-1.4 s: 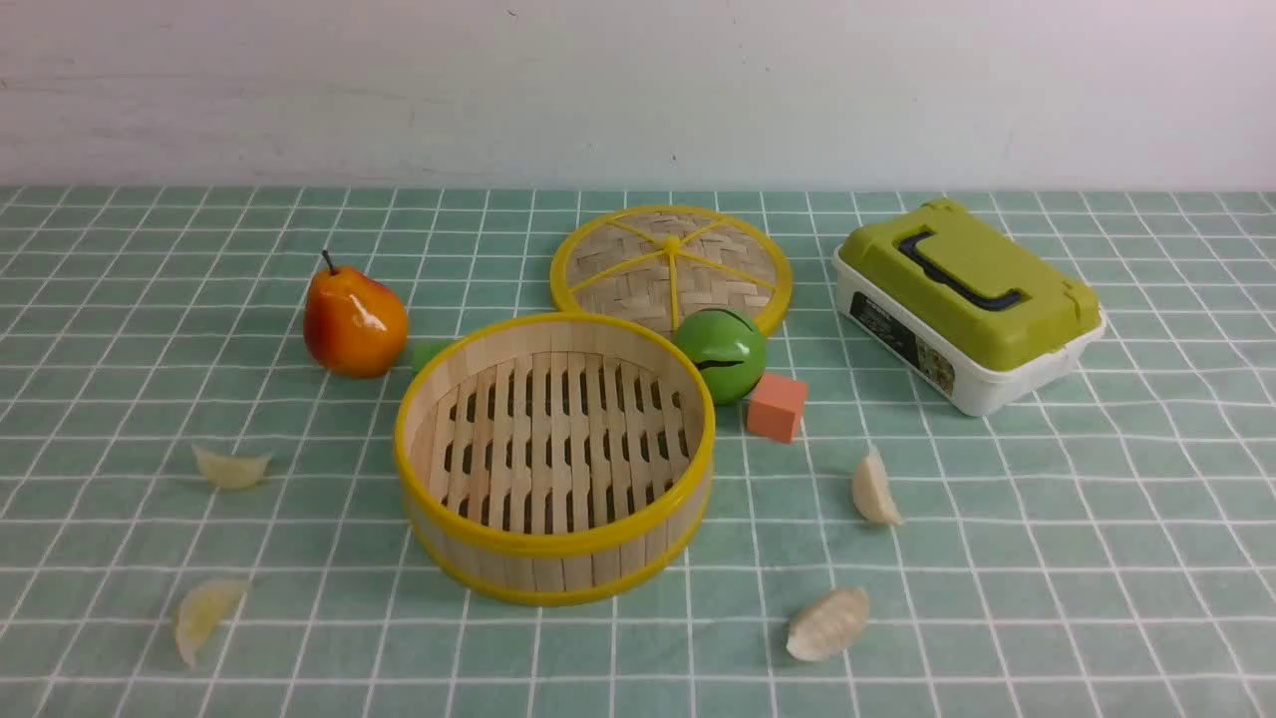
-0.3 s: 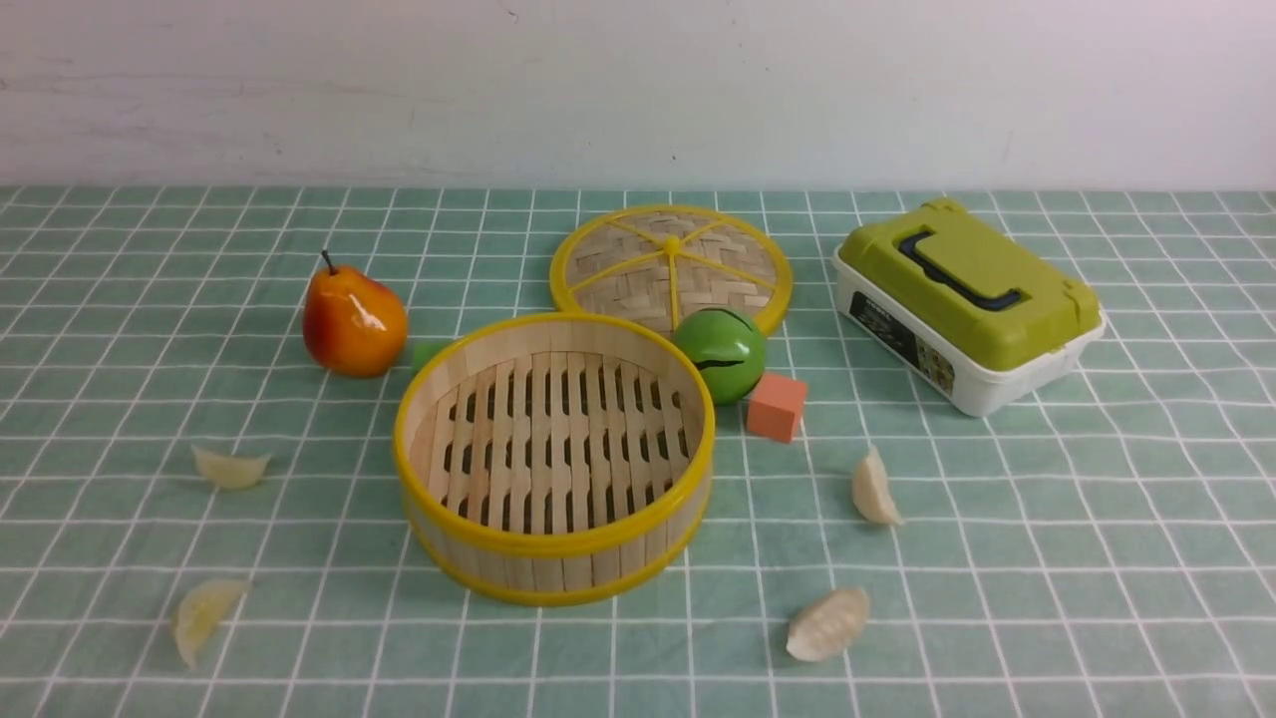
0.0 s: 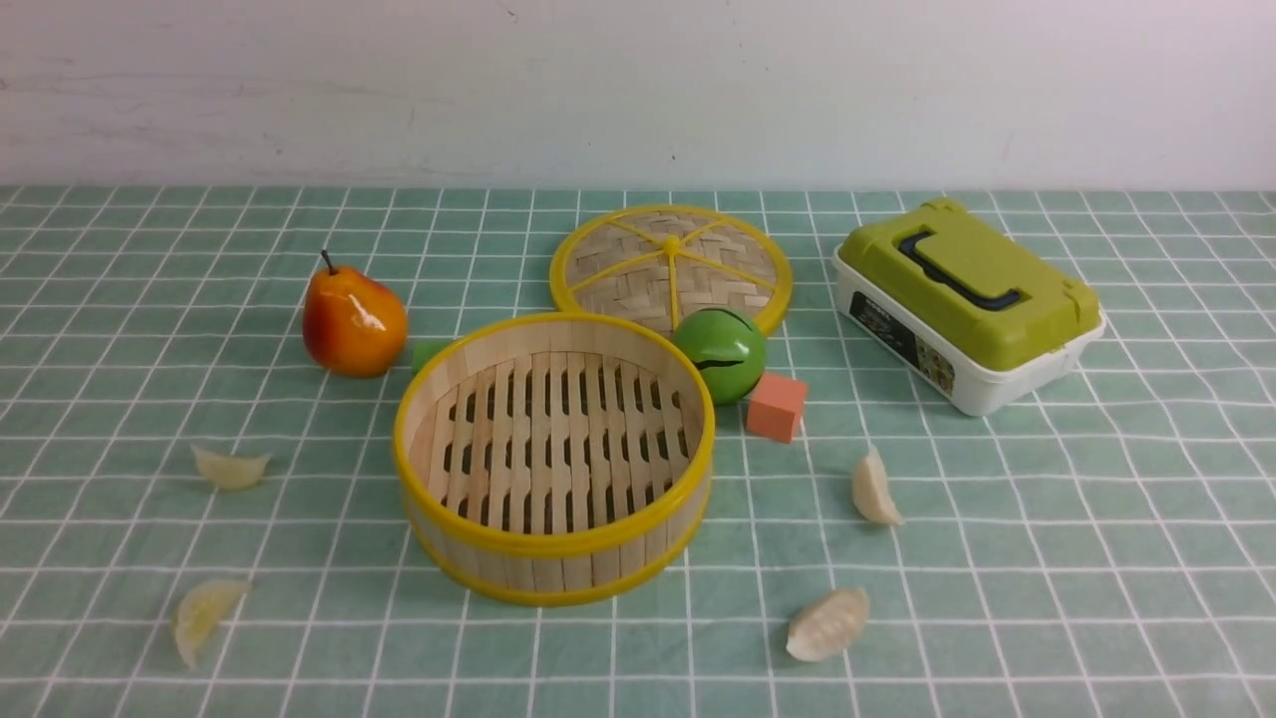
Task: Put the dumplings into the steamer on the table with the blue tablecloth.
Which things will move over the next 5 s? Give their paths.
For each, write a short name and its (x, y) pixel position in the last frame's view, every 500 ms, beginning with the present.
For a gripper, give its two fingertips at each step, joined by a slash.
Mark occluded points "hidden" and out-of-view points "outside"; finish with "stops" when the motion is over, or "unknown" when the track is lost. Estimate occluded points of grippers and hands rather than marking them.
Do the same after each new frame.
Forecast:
pale green dumpling: (205, 616) (205, 616) (205, 616) (205, 616) (205, 616) (212, 619) (384, 468) (503, 397) (513, 420) stops
robot's left gripper: outside outside outside outside (162, 502)/(218, 499) (206, 611)/(250, 614) (366, 412)/(399, 399) (490, 397)/(520, 392) (507, 405)/(550, 399) (329, 250)/(346, 249) (240, 432)/(240, 432)
robot's right gripper: outside outside outside outside outside (1244, 685)/(1248, 683) (1240, 670)/(1246, 668) stops

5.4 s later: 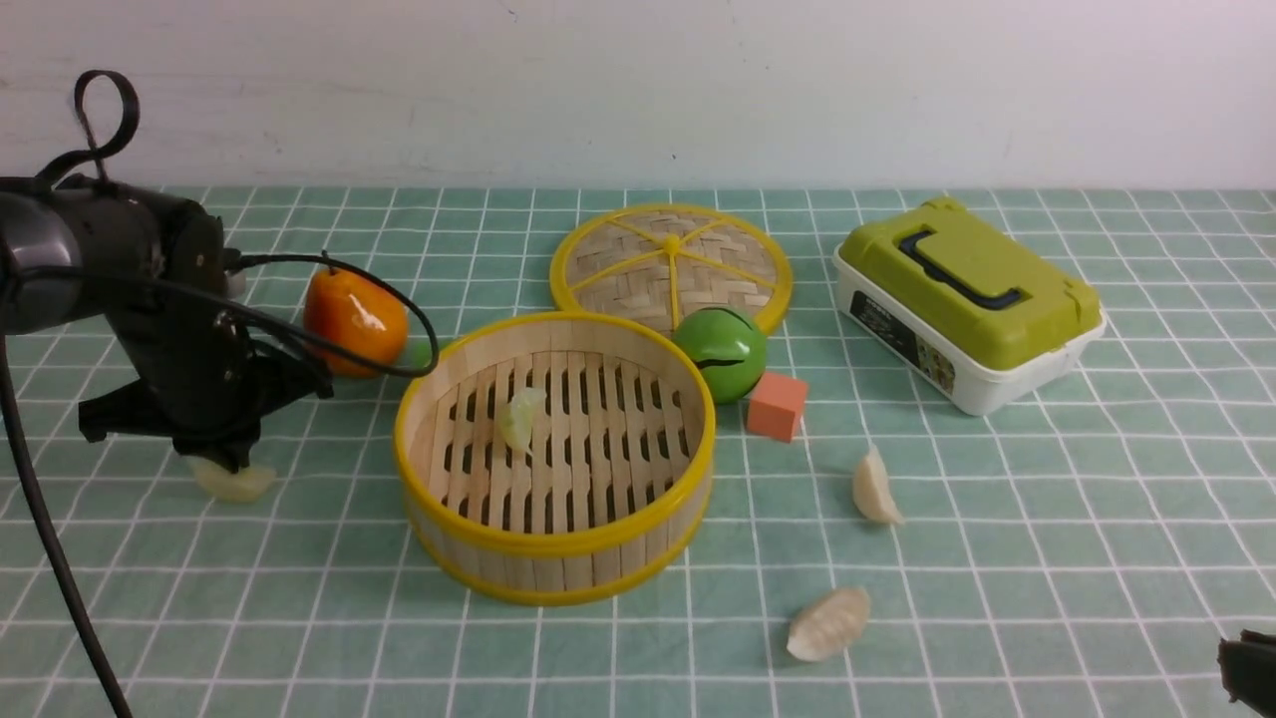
pale green dumpling: (233, 479) (239, 473) (242, 474) (234, 500) (237, 508) (233, 508) (387, 415) (584, 359) (587, 393) (590, 421) (590, 421)
robot's left gripper: (255, 462)/(255, 462) (249, 403)/(249, 403) (231, 420)/(232, 420) (255, 516)/(257, 515) (275, 432)/(280, 431) (232, 494)/(293, 505) (277, 393)/(306, 390) (578, 370)/(605, 364) (577, 437)/(633, 428) (506, 225)/(558, 225) (190, 437)/(190, 437)
robot's right gripper: (1232, 664)/(1251, 659) (1227, 669)/(1247, 664) (1226, 668)/(1247, 663) (1220, 668)/(1243, 663) (1219, 668)/(1244, 662) (1217, 667)/(1245, 661) (1216, 667)/(1244, 660) (1215, 667)/(1244, 661) (1214, 667)/(1244, 661) (1164, 686)/(1209, 678) (919, 548)/(976, 538)

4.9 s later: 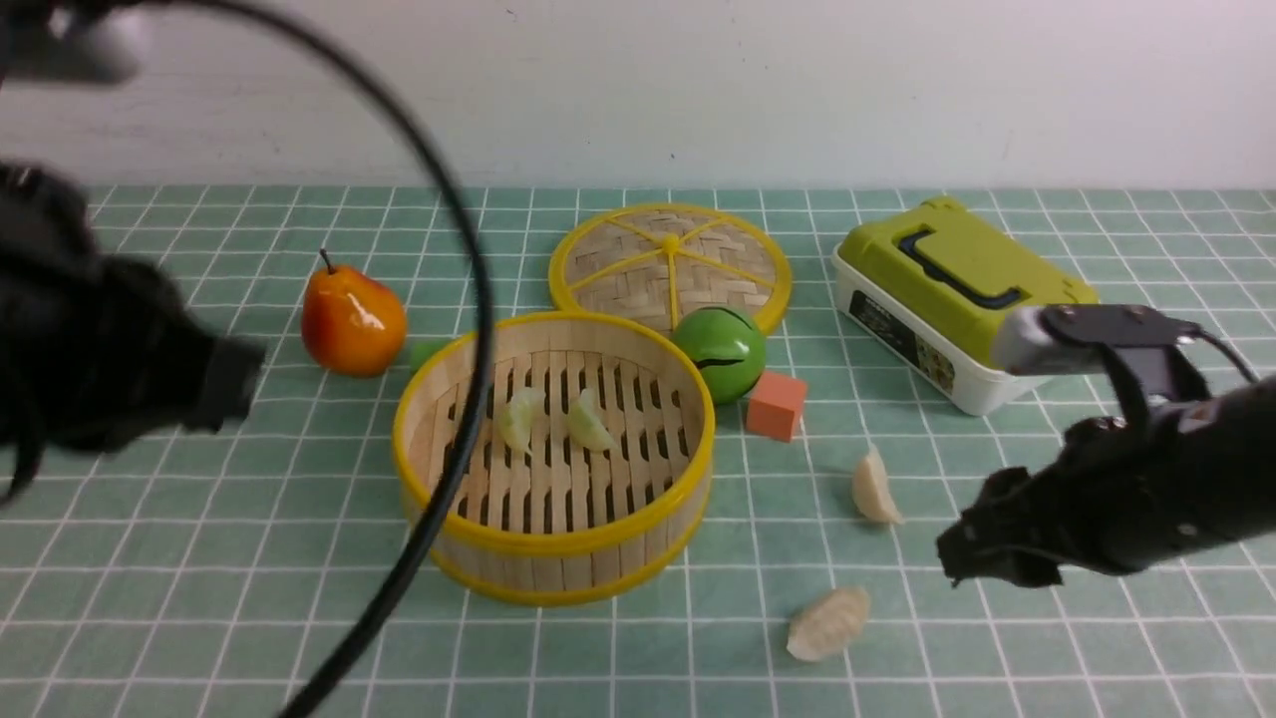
white dumpling: (873, 489) (873, 489) (770, 465) (616, 429) (552, 432) (533, 456) (515, 479) stops
robot's left gripper: (229, 369)/(229, 369) outside outside outside stops
robot's right gripper: (947, 556)/(1005, 547) (844, 474)/(895, 464) (852, 490)/(885, 488) (701, 324)/(735, 329) (508, 474)/(543, 476) (486, 415)/(549, 420) (784, 576)/(855, 572) (784, 599)/(849, 606) (795, 587)/(852, 580) (825, 649)/(883, 623) (794, 613)/(857, 598)

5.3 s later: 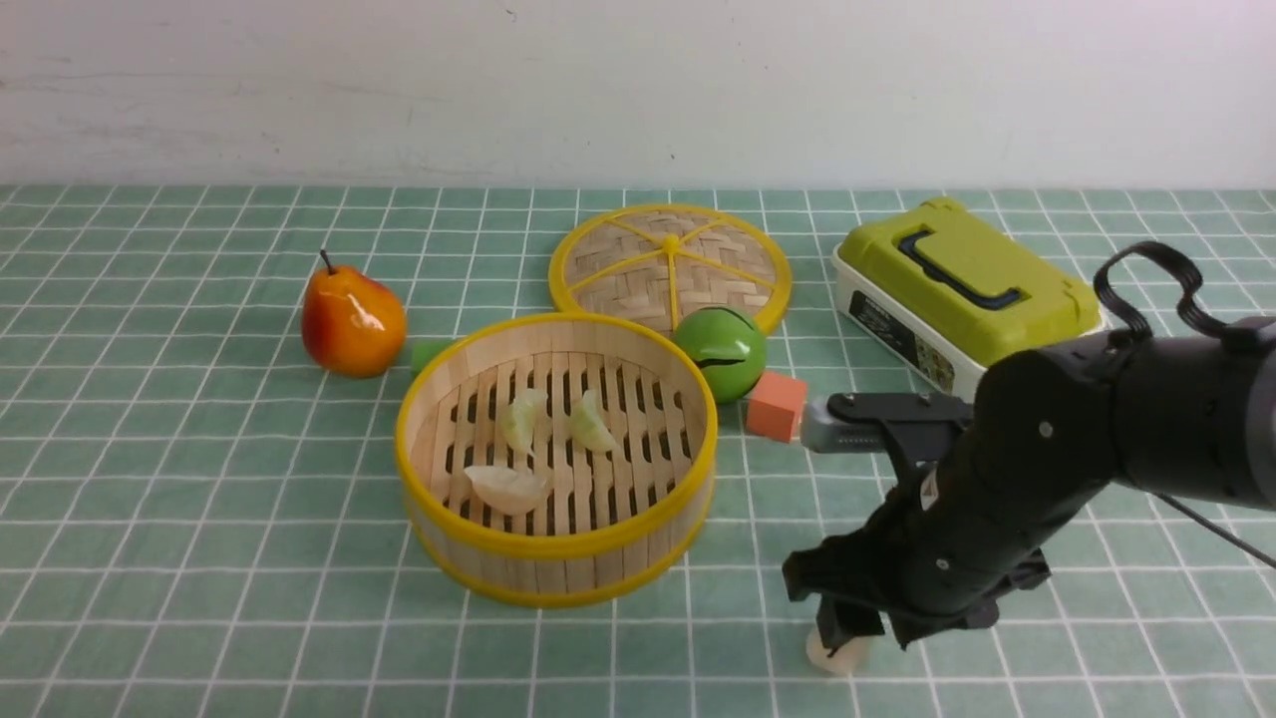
white dumpling: (837, 642) (837, 620) (841, 574) (677, 488) (612, 488) stops
robot's right gripper: (823, 633)/(890, 628) (806, 620)/(844, 617) (817, 597)/(852, 586) (616, 409)/(649, 395) (585, 480)/(623, 465) (525, 429)/(566, 408) (530, 484)/(558, 466) (592, 327)/(618, 308) (1017, 370)/(1017, 370) (932, 622)/(933, 621) outside

